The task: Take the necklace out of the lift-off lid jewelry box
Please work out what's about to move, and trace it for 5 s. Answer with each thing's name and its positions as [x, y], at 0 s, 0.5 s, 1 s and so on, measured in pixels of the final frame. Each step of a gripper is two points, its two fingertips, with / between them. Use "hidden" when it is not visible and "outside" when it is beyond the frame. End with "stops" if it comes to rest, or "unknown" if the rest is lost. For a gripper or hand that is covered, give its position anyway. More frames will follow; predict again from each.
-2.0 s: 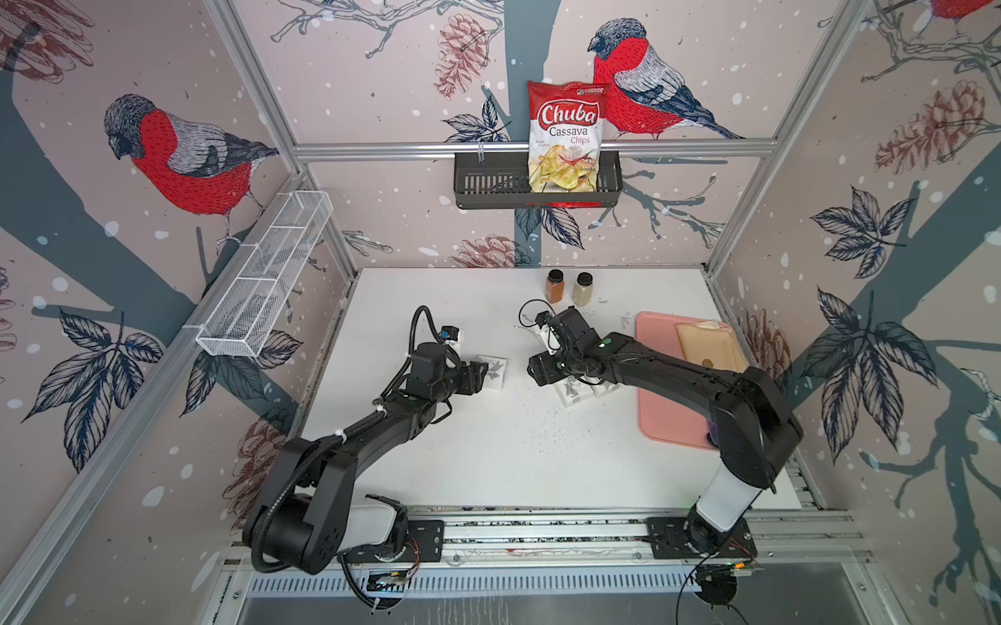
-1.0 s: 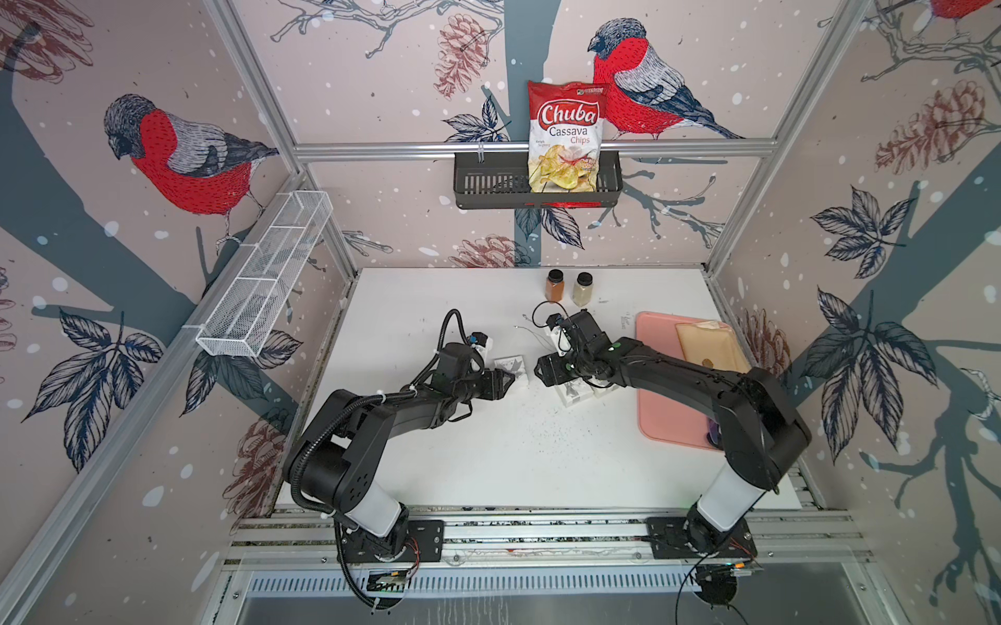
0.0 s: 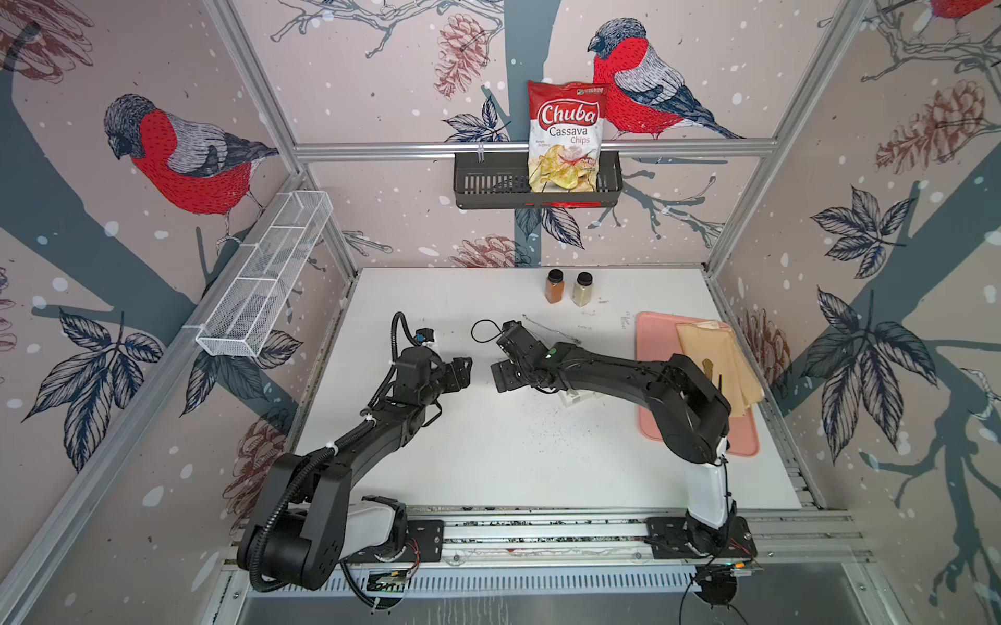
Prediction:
white box lid with silver bow: hidden hidden hidden hidden [525, 355] [537, 345] stops
white jewelry box base: hidden hidden hidden hidden [521, 357] [532, 348] [540, 350] stops
robot's left gripper: [446, 364]/[470, 360] [445, 367]/[469, 363] [444, 366]/[469, 363] [447, 368]/[471, 365] [477, 361]/[495, 367] [506, 346]/[515, 365] [530, 337]/[531, 357] [536, 340]/[534, 365] [538, 342]/[536, 367] [540, 340]/[539, 359] [541, 342]/[540, 358]
robot's right gripper: [496, 376]/[527, 366] [495, 377]/[525, 367] [495, 376]/[523, 367] [500, 376]/[525, 367] [519, 360]/[538, 354] [536, 349]/[542, 337] [548, 356]/[546, 339] stops

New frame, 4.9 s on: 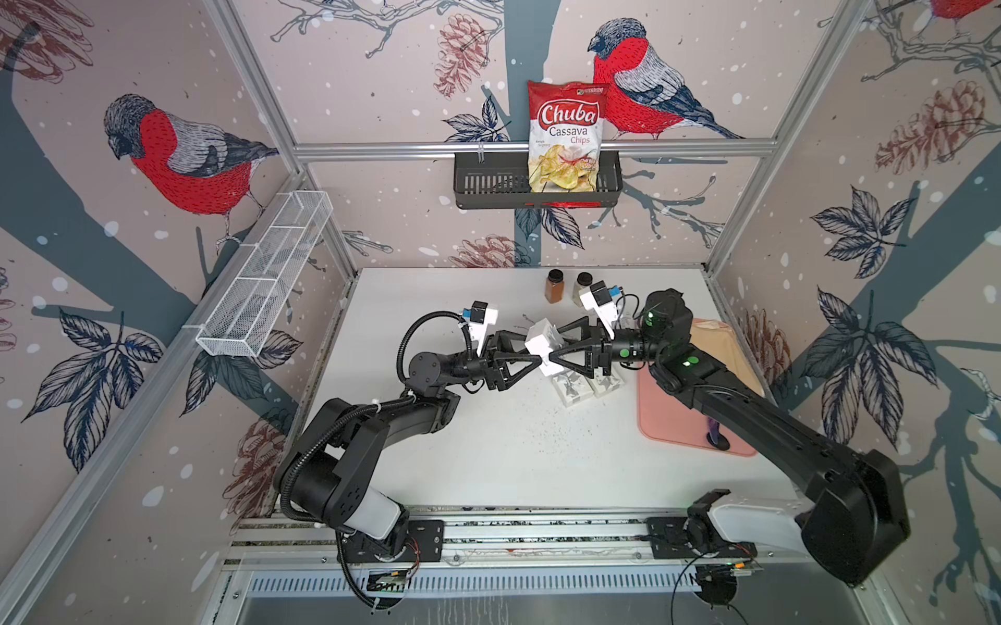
white box lid with silver bow: [546, 345] [539, 348] [532, 351] [526, 355] [527, 356] [528, 360] [530, 363] [530, 365] [523, 372] stops
white jewelry box base: [543, 348] [539, 348] [535, 348] [530, 350] [532, 352] [533, 354] [535, 357] [535, 358] [535, 358] [531, 353] [524, 403]
gray foam insert: hidden hidden hidden hidden hidden hidden hidden hidden hidden [533, 350] [525, 401]
robot's left gripper: [541, 342]/[539, 358] [540, 339]/[539, 356] [531, 336]/[530, 357] [523, 343]/[524, 370] [524, 344]/[526, 370] [527, 345]/[528, 371] [530, 348]/[529, 376] [531, 350]/[530, 377] [531, 348]/[530, 377] [516, 331]/[523, 362] [463, 318]/[486, 328]
robot's right gripper: [550, 354]/[550, 336] [566, 348]/[566, 329] [557, 339]/[567, 328] [521, 363]/[540, 356] [521, 371]/[543, 364] [552, 348]/[560, 344] [568, 347]/[568, 337] [550, 352]/[550, 342] [542, 350]/[542, 349] [545, 341]/[545, 341] [534, 398]/[535, 398]

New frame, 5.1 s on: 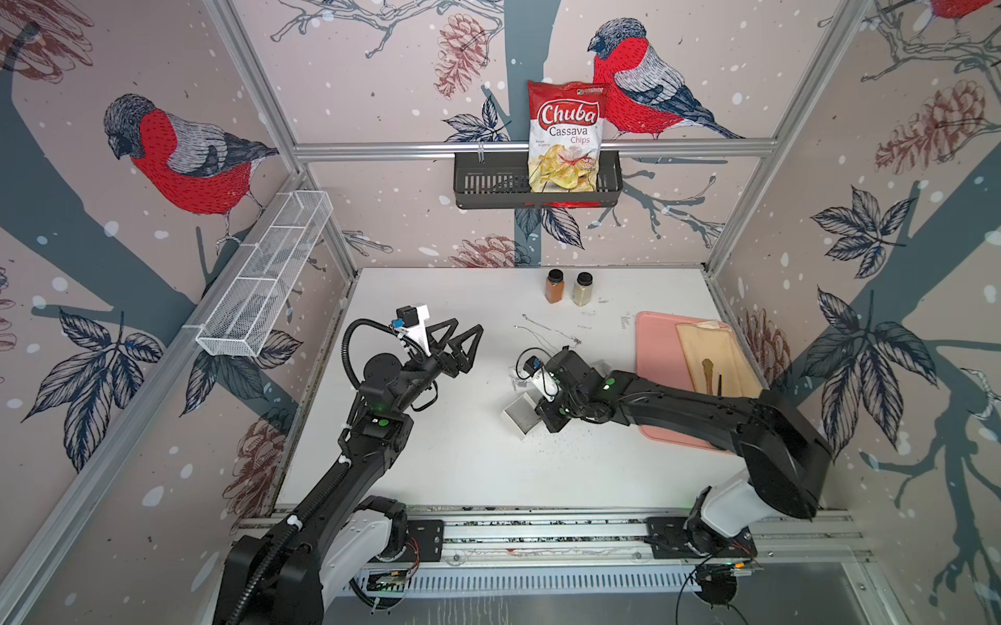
gray foam insert: [522, 414] [522, 427] [524, 428] [523, 426] [526, 420] [530, 415] [530, 414] [529, 413] [529, 413] [527, 391] [527, 370]
robot's left gripper: [457, 321]/[481, 328] [449, 331]/[474, 337] [447, 348]/[472, 352] [448, 368]/[471, 370] [458, 384]/[478, 386] [486, 393]/[504, 397] [494, 396]/[512, 401] [492, 399]/[511, 404] [490, 401]/[509, 405] [493, 393]/[512, 399] [503, 376]/[520, 388]
robot's right gripper: [537, 411]/[537, 411] [534, 425]/[545, 416] [521, 425]/[530, 417] [514, 429]/[526, 419] [522, 419]/[525, 417] [521, 409]/[523, 408] [521, 406]/[523, 405] [524, 402]/[525, 401] [521, 408]/[522, 408] [520, 391]/[521, 391] [521, 362]/[522, 362]

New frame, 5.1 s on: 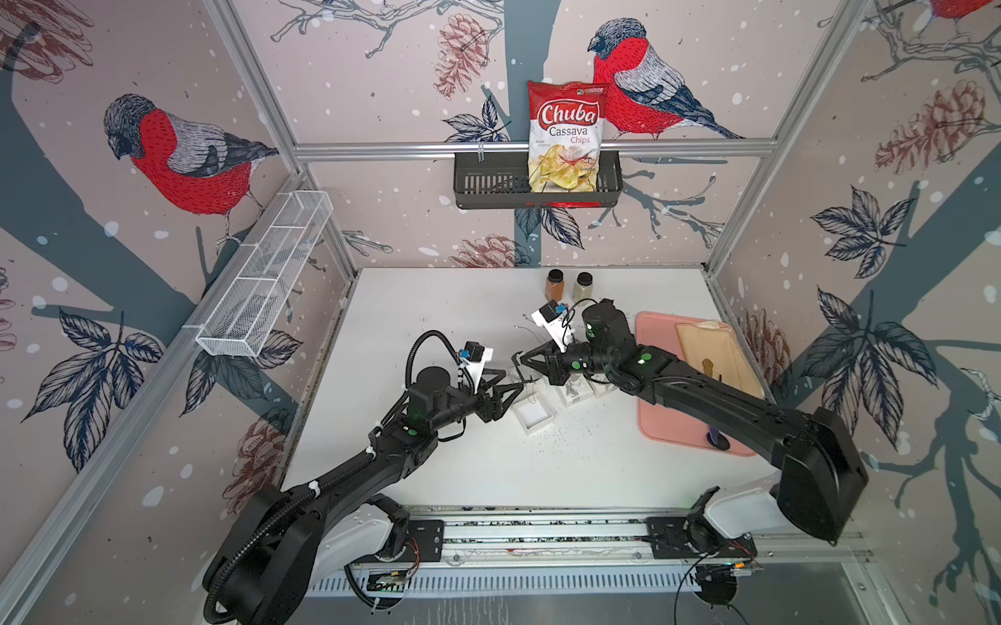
gray foam insert: [527, 366] [526, 355] [526, 350] [527, 345] [528, 336] [534, 323] [549, 318] [585, 323] [594, 331] stops
thin silver necklace: [527, 378] [526, 369] [527, 365] [528, 362] [530, 357] [534, 354] [531, 354] [515, 351] [499, 336] [491, 339] [484, 347]
robot's left gripper: [506, 373]/[522, 386] [512, 365]/[527, 382] [525, 361]/[537, 376] [529, 363]/[534, 371] [532, 364]/[533, 365] [535, 361]/[536, 362] [536, 338]/[536, 339] [523, 324]/[524, 325] [504, 304]/[505, 304] [486, 284]/[487, 285] [487, 290]/[488, 291]
robot's right gripper: [521, 359]/[522, 358] [520, 348]/[521, 346] [516, 344]/[517, 343] [518, 338]/[519, 337] [525, 329]/[526, 328] [532, 313]/[533, 312] [548, 306]/[549, 306] [590, 317]/[591, 316] [596, 325]/[597, 325] stops

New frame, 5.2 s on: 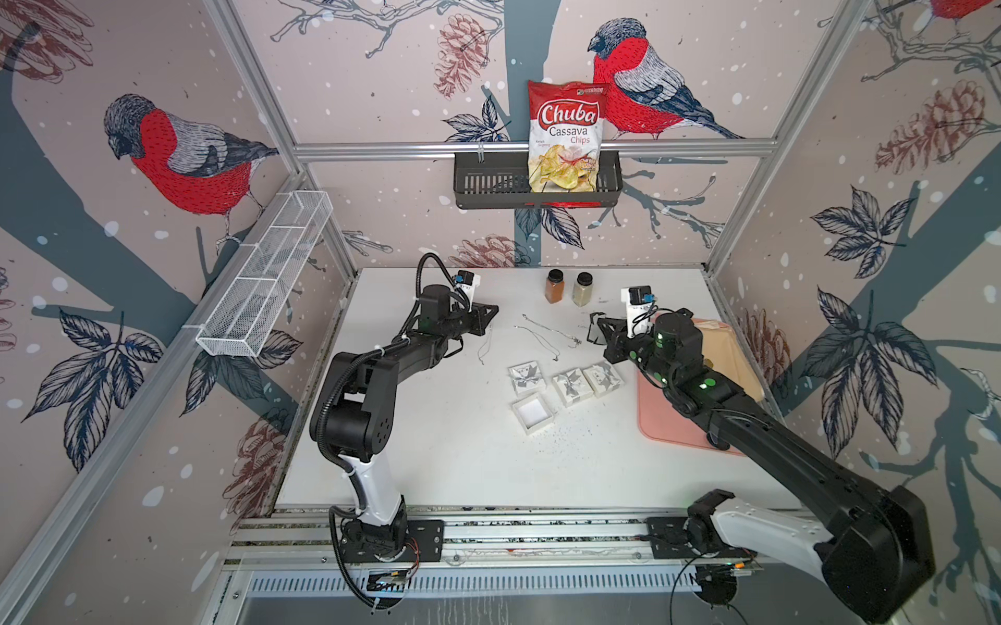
gray foam insert: [597, 328] [597, 329] [596, 329] [595, 332] [591, 337] [588, 340] [564, 368] [534, 403] stops
thin silver necklace: [482, 350] [497, 352] [515, 352] [530, 350] [540, 348] hidden hidden [533, 336] stops
robot's left gripper: [497, 308]/[498, 308] [514, 323]/[514, 324] [535, 337]/[536, 338] [551, 351]/[553, 352] [546, 341]/[559, 348] [541, 342]/[559, 351] [492, 336]/[512, 341] [449, 360]/[472, 360] stops
robot's right gripper: [599, 320]/[600, 320] [597, 323]/[598, 323] [597, 323]/[598, 322] [596, 324]/[597, 323] [592, 331]/[594, 330] [589, 333]/[591, 333] [553, 361]/[555, 360] [529, 401]/[530, 400] [527, 408]/[528, 407] [527, 405]/[528, 404] [522, 405]/[533, 397]

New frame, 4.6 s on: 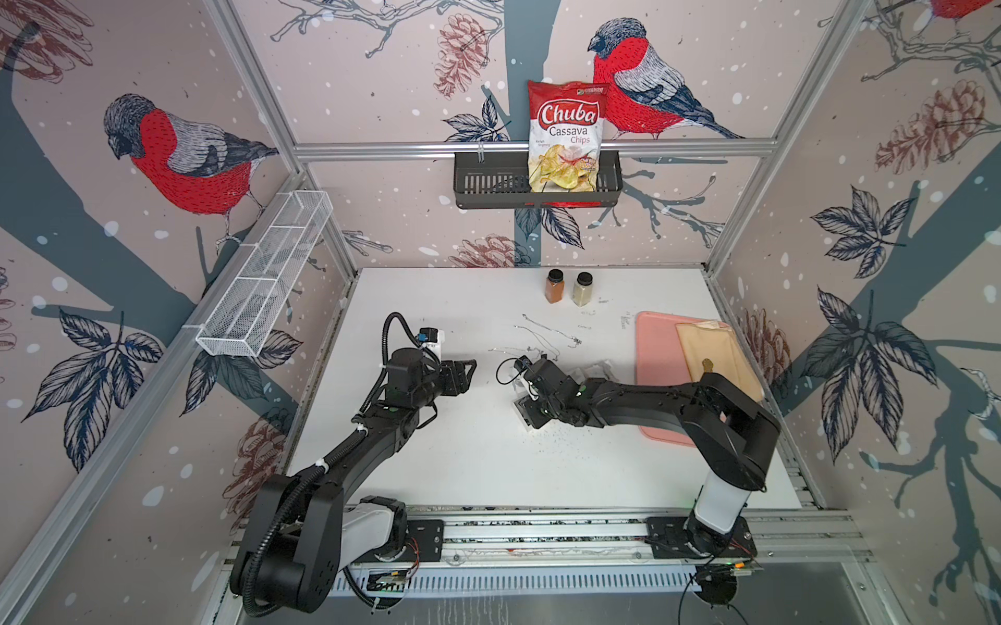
robot's right gripper: [528, 404]/[529, 403] [520, 403]/[532, 394] [527, 401]/[528, 399] [527, 405]/[528, 404] [531, 401]/[535, 398] [532, 418]/[536, 415] [533, 401]/[544, 394] [515, 374]/[544, 358] [511, 381]/[542, 368] [511, 384]/[540, 372] [514, 387]/[540, 376]

